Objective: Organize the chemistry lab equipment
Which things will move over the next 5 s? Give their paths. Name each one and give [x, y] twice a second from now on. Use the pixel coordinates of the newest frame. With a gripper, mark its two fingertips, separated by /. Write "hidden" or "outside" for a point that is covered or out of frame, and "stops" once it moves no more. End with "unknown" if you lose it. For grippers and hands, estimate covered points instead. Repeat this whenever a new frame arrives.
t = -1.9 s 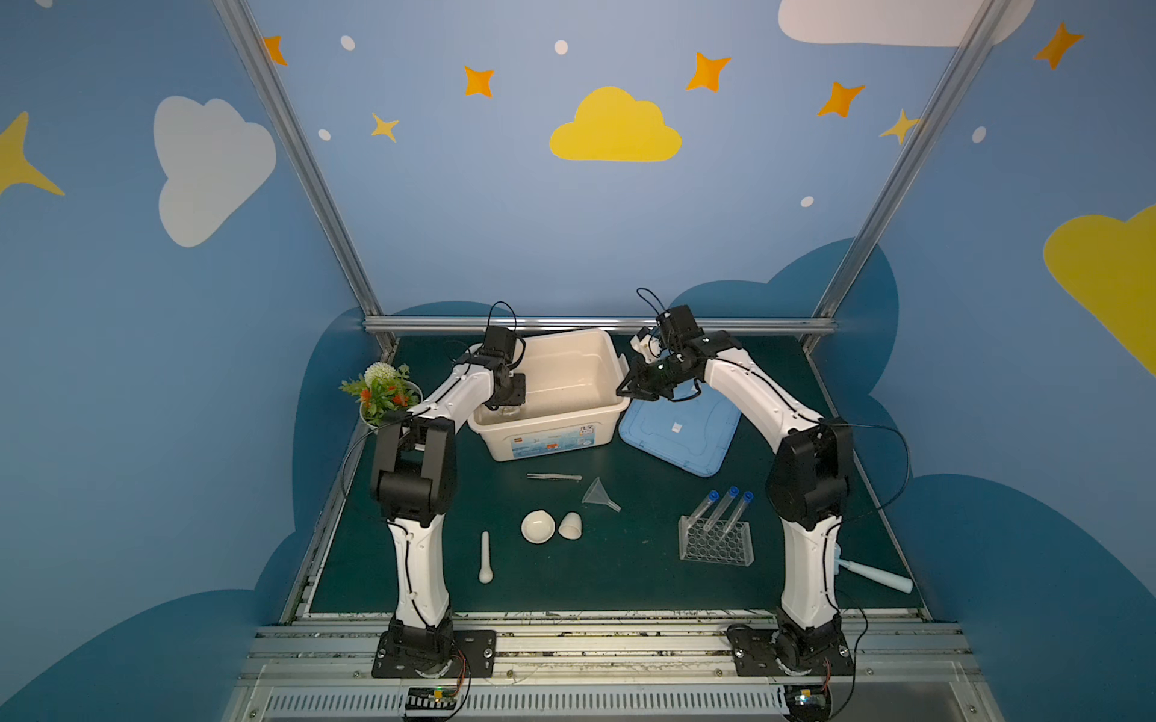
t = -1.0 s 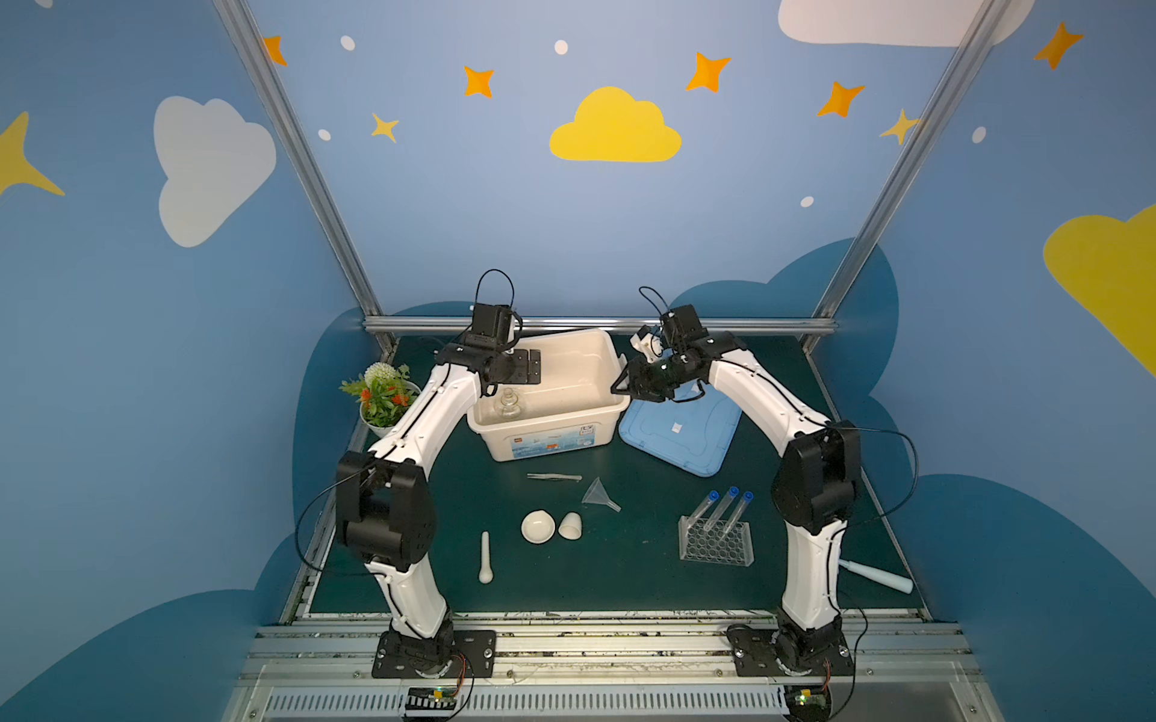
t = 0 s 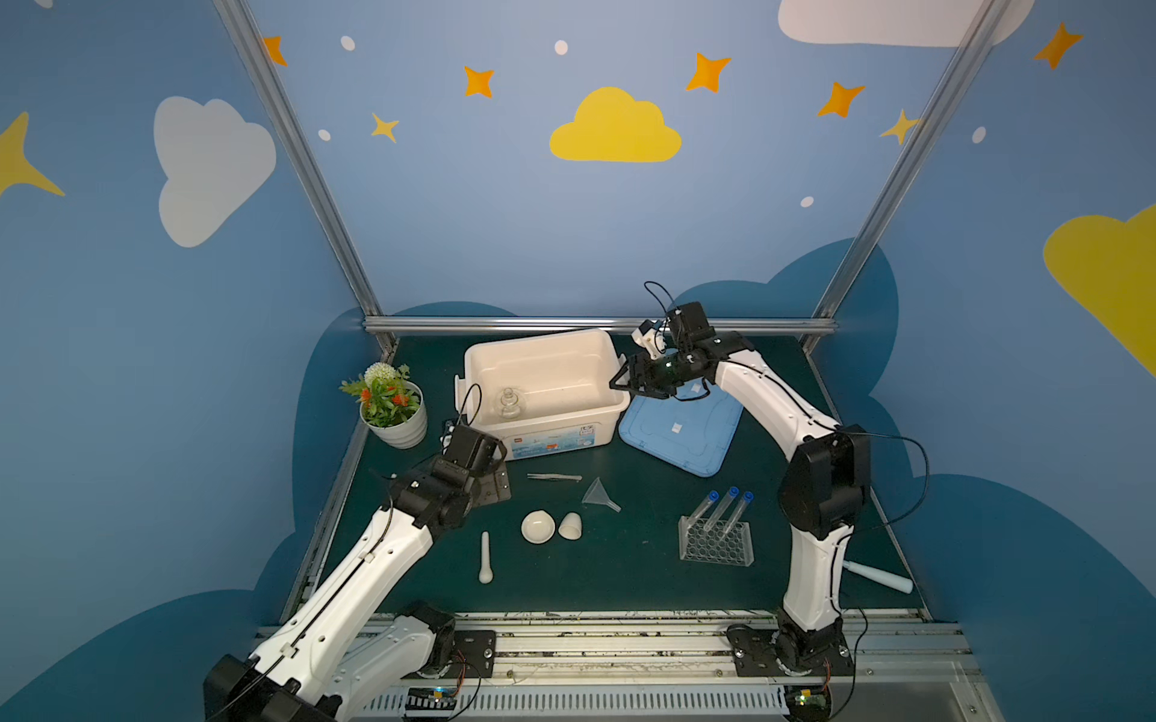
white pestle: [486, 558] [486, 558] [486, 558] [488, 556] [491, 546] [497, 516] [504, 448] hidden [568, 377] [582, 383] hidden
robot's left gripper: [447, 488]/[498, 477] [456, 549]/[496, 534] [477, 557]/[498, 549] [485, 556]/[493, 554] [489, 554]/[493, 553] [494, 511]/[499, 509] [499, 432]/[505, 432] [535, 383]/[539, 384] [575, 365]/[578, 365] [590, 380]/[594, 380] [594, 386]/[597, 386]

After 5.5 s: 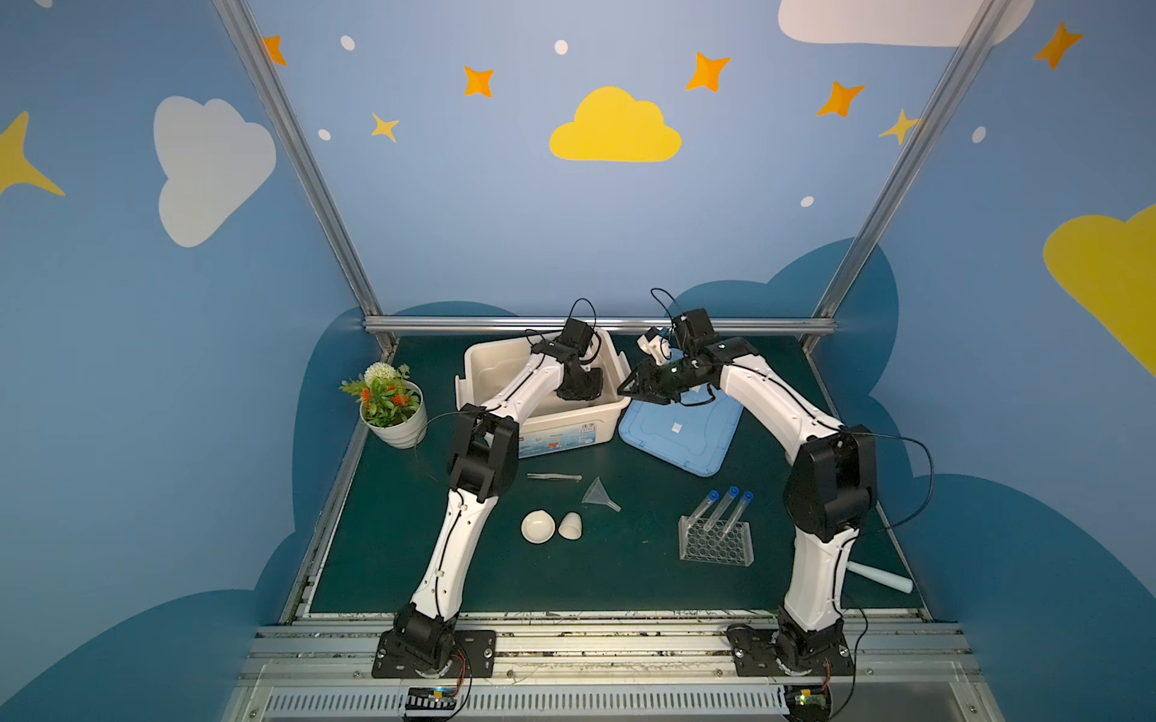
robot's left gripper: [592, 394]/[595, 394] [592, 404]/[601, 403] [583, 396]/[610, 393] [572, 360]/[612, 360] [537, 427]/[583, 432] [537, 487]/[584, 489] [552, 517]/[596, 520] [561, 524]/[597, 527] stops

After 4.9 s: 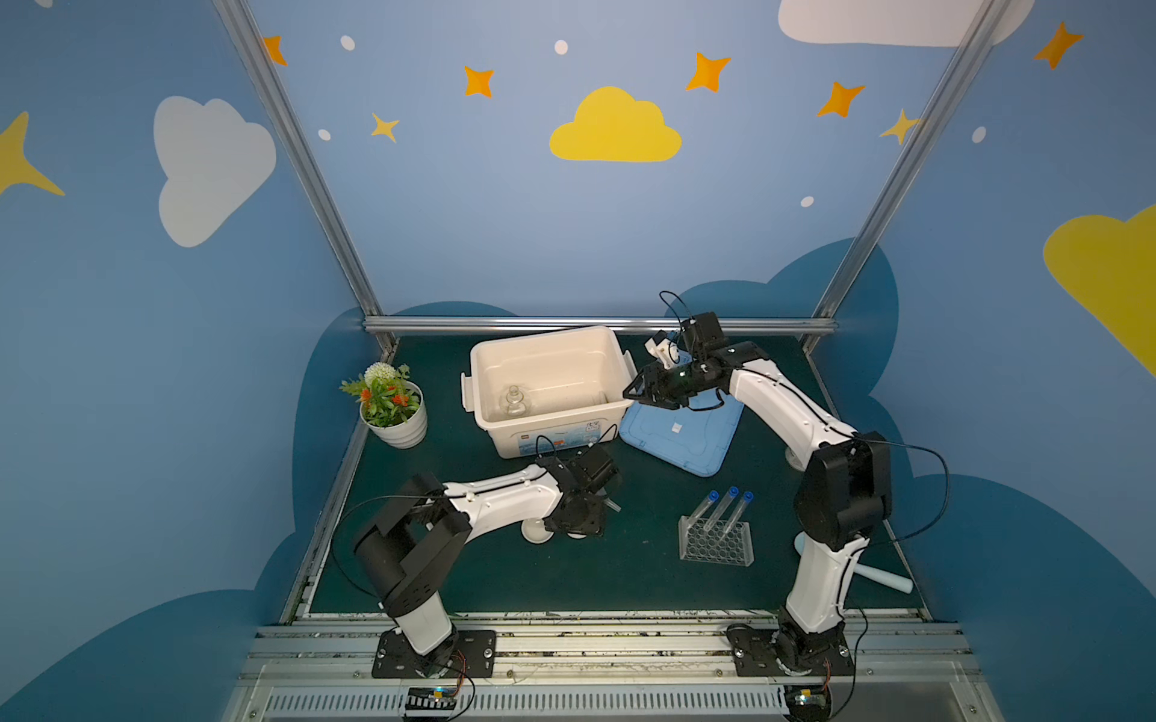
robot's left gripper: [566, 524]/[597, 528] [563, 526]/[592, 530] [567, 527]/[589, 530] [562, 526]/[592, 531] [565, 528]/[587, 532] [565, 527]/[585, 530] [570, 488]/[590, 492] [547, 450]/[569, 452] [513, 423]/[534, 423] [507, 400]/[527, 400] [514, 406]/[532, 407]

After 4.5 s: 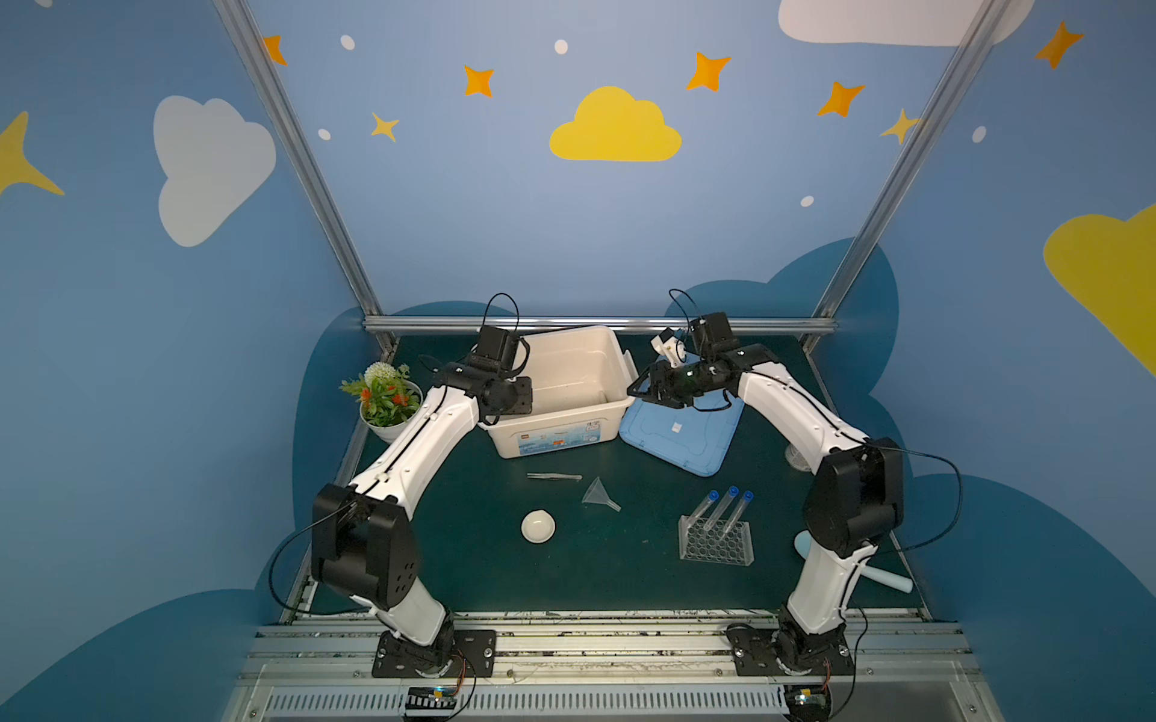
robot's left gripper: [507, 400]/[527, 400] [514, 406]/[532, 407] [514, 419]/[532, 418] [514, 426]/[532, 426] [514, 427]/[531, 427] [509, 423]/[526, 424] [506, 422]/[524, 423] [501, 408]/[540, 410] [496, 378]/[542, 380] [488, 440]/[539, 446] [511, 511]/[560, 517]
robot's right gripper: [628, 392]/[642, 398] [627, 392]/[641, 398] [619, 385]/[632, 390] [606, 385]/[619, 389] [599, 385]/[613, 388] [598, 388]/[611, 392] [599, 389]/[612, 392] [599, 389]/[613, 392] [603, 387]/[617, 391] stops

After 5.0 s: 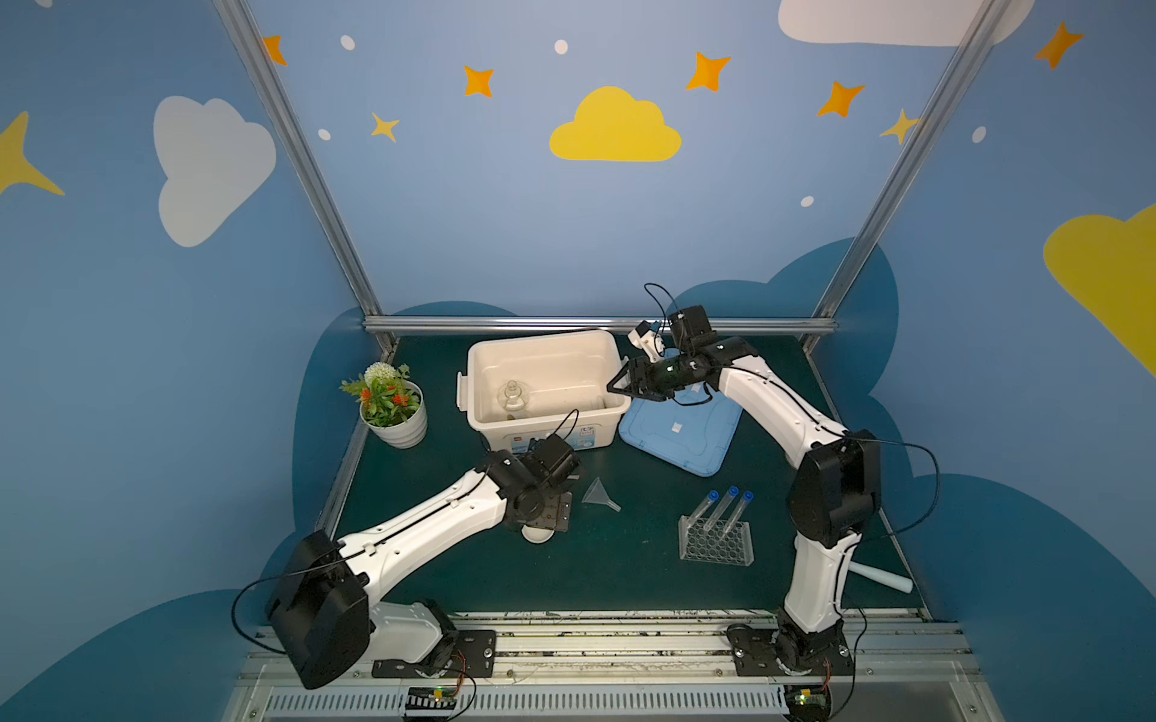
robot's left gripper: [509, 509]/[557, 516] [520, 529]/[567, 534] [515, 531]/[561, 533] [521, 528]/[560, 529] [529, 527]/[555, 528] [521, 528]/[556, 529] [516, 530]/[549, 532] [518, 530]/[550, 532] stops

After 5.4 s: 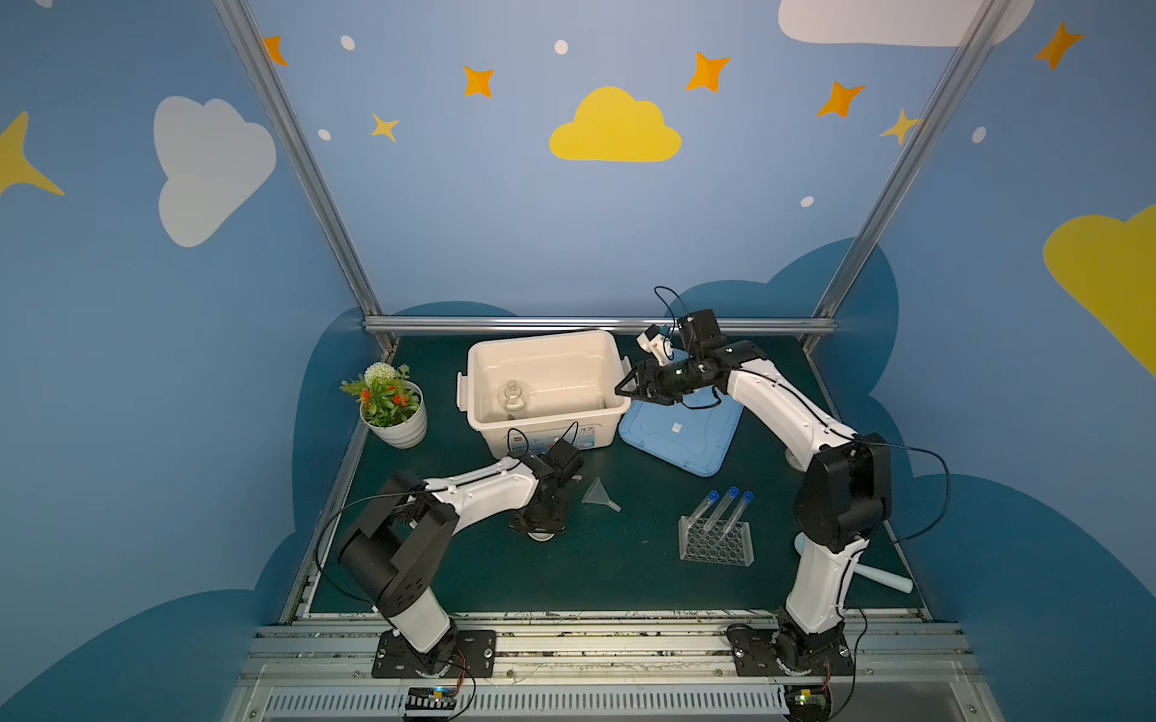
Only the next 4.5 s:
white mortar bowl: [540, 525] [542, 516] [544, 487] [538, 453] [530, 411] [538, 391] [545, 384] [545, 392] stops
robot's left gripper: [528, 528]/[554, 529] [530, 519]/[556, 519] [536, 495]/[561, 496] [532, 456]/[558, 457] [521, 409]/[545, 408] [534, 386]/[555, 383] [547, 392]/[565, 390] [545, 401]/[563, 400] [541, 401]/[561, 401] [532, 402]/[567, 402]

